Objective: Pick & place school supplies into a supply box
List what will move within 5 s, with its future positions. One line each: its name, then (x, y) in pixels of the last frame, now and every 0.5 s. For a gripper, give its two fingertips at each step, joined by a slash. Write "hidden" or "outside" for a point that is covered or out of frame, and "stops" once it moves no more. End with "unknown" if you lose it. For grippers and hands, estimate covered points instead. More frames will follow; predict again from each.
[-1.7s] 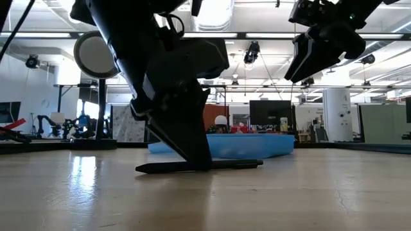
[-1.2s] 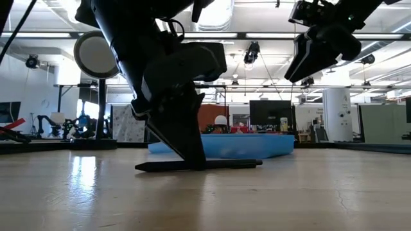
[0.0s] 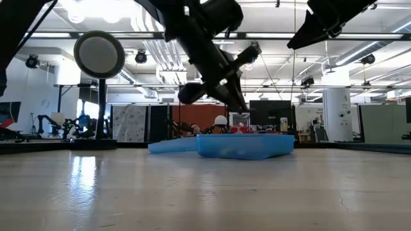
robot's left gripper: (243, 109)/(244, 109) (237, 117)/(249, 111) (212, 98)/(226, 94) (165, 113)/(182, 106) (139, 146)/(156, 138) (156, 97)/(167, 90) (144, 130)/(154, 126) (151, 149)/(154, 148) (161, 151)/(161, 151) (179, 142)/(179, 142) (181, 129)/(181, 129)
robot's right gripper: (288, 47)/(293, 48) (293, 54)/(297, 53) (302, 54)/(307, 59) (301, 67)/(309, 77) (290, 72)/(299, 79) (291, 101)/(297, 106) (298, 126)/(310, 134) (308, 141)/(318, 147) (299, 149)/(302, 151) (296, 153)/(299, 155) (311, 151)/(313, 153)

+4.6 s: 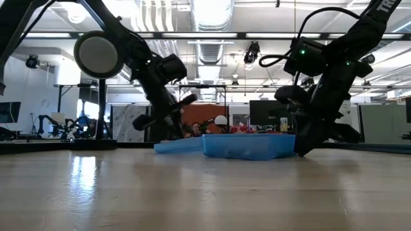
black pen: (247, 153) (247, 153) (247, 153) (252, 153) (261, 153) (266, 153) (269, 153) stops
blue plastic supply box with hinged lid: (231, 146) (231, 146) (231, 146) (236, 146) (248, 142) (257, 134) (261, 137) (259, 146) stops
green marker: (283, 155) (283, 155) (283, 155) (288, 155) (295, 155) (298, 155) stops
robot's left gripper: (182, 138)/(182, 138) (175, 133)/(175, 133) (169, 147)/(169, 147) (176, 149)/(176, 149) (198, 128)/(198, 128) (216, 105)/(216, 105) (231, 89)/(231, 89) (232, 84)/(232, 84) (181, 122)/(182, 122) (182, 135)/(188, 131) (183, 144)/(189, 139)
robot's right gripper: (296, 153)/(299, 155) (306, 137)/(309, 139) (274, 122)/(276, 124) (261, 141)/(263, 142) (265, 144)/(267, 145) (267, 147)/(269, 148) stops

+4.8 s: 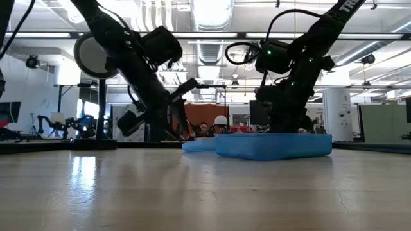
black pen: (268, 153) (273, 153) (274, 153) (274, 153) (275, 150) (277, 144) (280, 140) (282, 138) (280, 140) (275, 144) (266, 146)
blue plastic supply box with hinged lid: (259, 146) (264, 146) (265, 146) (265, 146) (269, 144) (275, 138) (273, 133) (271, 128) (269, 124) (265, 124) (258, 123)
green marker: (299, 155) (304, 155) (305, 155) (305, 155) (305, 153) (302, 150) (297, 152) (292, 152) (290, 151) (282, 155) (272, 156)
robot's left gripper: (181, 139)/(187, 134) (197, 145)/(204, 139) (197, 147)/(204, 142) (195, 146)/(203, 140) (201, 153)/(206, 149) (210, 137)/(210, 137) (218, 119)/(218, 119) (213, 109)/(213, 109) (210, 101)/(210, 101) (206, 104)/(206, 104) (201, 106)/(201, 106)
robot's right gripper: (270, 145)/(272, 146) (271, 146)/(272, 147) (271, 146)/(273, 147) (271, 146)/(273, 147) (273, 145)/(274, 146) (276, 121)/(277, 122) (303, 79)/(305, 81) (325, 86)/(328, 87) (303, 105)/(306, 106) (289, 118)/(291, 120) (324, 90)/(326, 91)

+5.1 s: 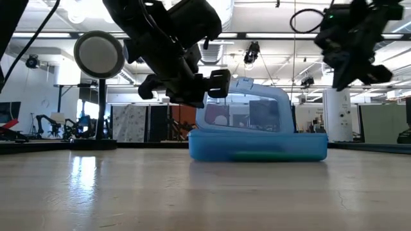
black pen: (265, 146) (261, 146) (264, 146) (266, 146) (268, 146) (276, 146) (277, 145) (279, 144) (281, 144) stops
blue plastic supply box with hinged lid: (257, 123) (254, 123) (256, 122) (257, 121) (258, 120) (265, 119) (267, 118) (270, 118) (274, 118) (270, 126) (268, 135)
green marker: (270, 157) (265, 156) (268, 156) (272, 156) (275, 156) (291, 154) (296, 154) (299, 153) stops
robot's left gripper: (200, 106)/(201, 106) (197, 109)/(198, 109) (198, 110)/(199, 111) (199, 111)/(199, 111) (200, 107)/(200, 107) (204, 107)/(204, 107) (211, 104)/(212, 104) (211, 111)/(218, 110) (234, 128)/(242, 125) (156, 111)/(163, 109) (203, 132)/(204, 131)
robot's right gripper: (333, 88)/(336, 90) (345, 104)/(348, 108) (340, 133)/(345, 137) (314, 145)/(319, 149) (310, 156)/(315, 159) (300, 157)/(305, 160) (300, 158)/(304, 161) (300, 158)/(304, 161) (299, 157)/(303, 160) (299, 156)/(303, 159) (302, 150)/(306, 153)

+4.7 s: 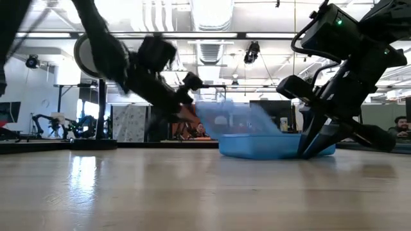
black pen: (281, 145) (283, 143) (286, 141) (290, 143) (296, 141) (292, 144) stops
blue plastic supply box with hinged lid: (266, 132) (268, 137) (270, 142) (275, 143) (282, 138) (277, 143) (274, 145) (273, 144) stops
robot's left gripper: (191, 121)/(194, 118) (218, 119)/(219, 118) (203, 146)/(204, 146) (205, 149)/(206, 149) (223, 127)/(224, 125) (214, 132)/(215, 131) (203, 146)/(205, 146) (204, 150)/(206, 149) (216, 134)/(217, 133) (204, 136)/(205, 136) (212, 136)/(216, 134)
robot's right gripper: (299, 155)/(303, 157) (305, 151)/(309, 154) (306, 150)/(310, 153) (305, 150)/(309, 152) (306, 151)/(310, 153) (307, 145)/(311, 148) (301, 112)/(304, 114) (285, 143)/(288, 145) (288, 147)/(291, 149) stops

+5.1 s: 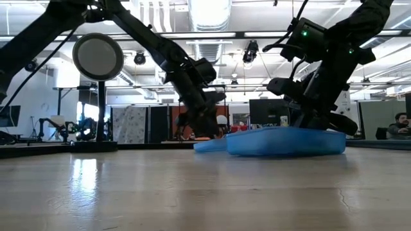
black pen: (290, 142) (290, 142) (290, 142) (290, 142) (291, 142) (292, 141) (294, 141) (291, 138) (288, 134) (290, 132) (298, 145)
blue plastic supply box with hinged lid: (272, 142) (272, 142) (272, 142) (272, 141) (275, 135) (278, 132) (281, 128) (283, 126) (285, 124) (290, 126) (295, 138)
robot's left gripper: (212, 137)/(216, 135) (205, 142)/(210, 140) (196, 149)/(200, 148) (199, 146)/(199, 146) (211, 117)/(211, 117) (222, 100)/(222, 100) (226, 98)/(226, 98) (232, 86)/(233, 86) (246, 83)/(247, 82) (249, 92)/(251, 91) (248, 96)/(250, 95)
robot's right gripper: (288, 147)/(291, 149) (288, 147)/(291, 149) (287, 147)/(290, 149) (287, 147)/(290, 148) (288, 147)/(291, 149) (289, 148)/(292, 150) (290, 148)/(293, 150) (289, 148)/(292, 149) (286, 146)/(290, 148) (288, 142)/(291, 144) (295, 142)/(298, 143)

